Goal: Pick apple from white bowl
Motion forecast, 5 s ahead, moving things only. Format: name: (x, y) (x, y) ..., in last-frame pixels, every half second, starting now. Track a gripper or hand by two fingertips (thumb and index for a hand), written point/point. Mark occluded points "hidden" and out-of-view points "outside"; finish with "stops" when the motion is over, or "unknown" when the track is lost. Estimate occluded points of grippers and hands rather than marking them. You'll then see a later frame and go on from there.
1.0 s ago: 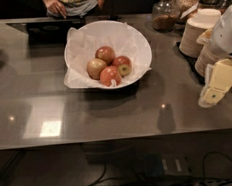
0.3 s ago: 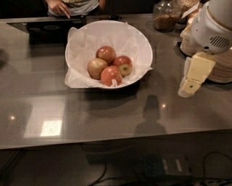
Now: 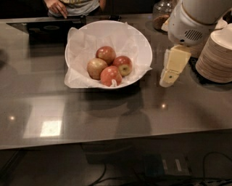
robot gripper: (165, 85)/(162, 28) (152, 77)/(148, 24) (149, 76)/(146, 24) (142, 73)/(139, 23) (136, 68)/(133, 29) (133, 64)/(130, 36) (132, 65)/(128, 37) (128, 68)/(124, 41) (125, 71)/(120, 44) (124, 74)/(118, 48) (123, 75)/(116, 50)
human hand on the left: (67, 13)/(66, 18) (58, 14)/(56, 18) (35, 15)/(30, 19) (33, 19)/(28, 21) (33, 20)/(28, 22) (35, 18)/(31, 21) (41, 13)/(37, 17) (53, 13)/(50, 17) (65, 12)/(63, 16) (36, 8)/(38, 15) (14, 17)/(11, 19)
human hand on the right: outside outside outside (82, 20)/(86, 21) (82, 20)/(86, 23) (80, 18)/(85, 22) (77, 15)/(79, 17) (74, 15)/(78, 17) (71, 16)/(76, 17) (54, 7)/(54, 10) (11, 13)/(4, 15)

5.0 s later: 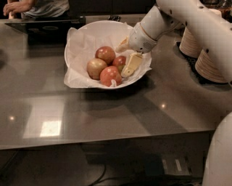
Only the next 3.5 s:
red apple with yellow-green end: (122, 66) (122, 65) (121, 65) (121, 65) (122, 64) (125, 58) (128, 56) (128, 48)
robot gripper: (123, 75)/(116, 50) (122, 74)/(117, 54) (121, 73)/(117, 56) (121, 73)/(117, 56) (121, 72)/(118, 54) (124, 66)/(121, 48) (128, 64)/(125, 44) (129, 57)/(126, 36)
human hand on the left: (14, 17)/(11, 19) (9, 21)/(3, 23) (7, 22)/(1, 25) stops

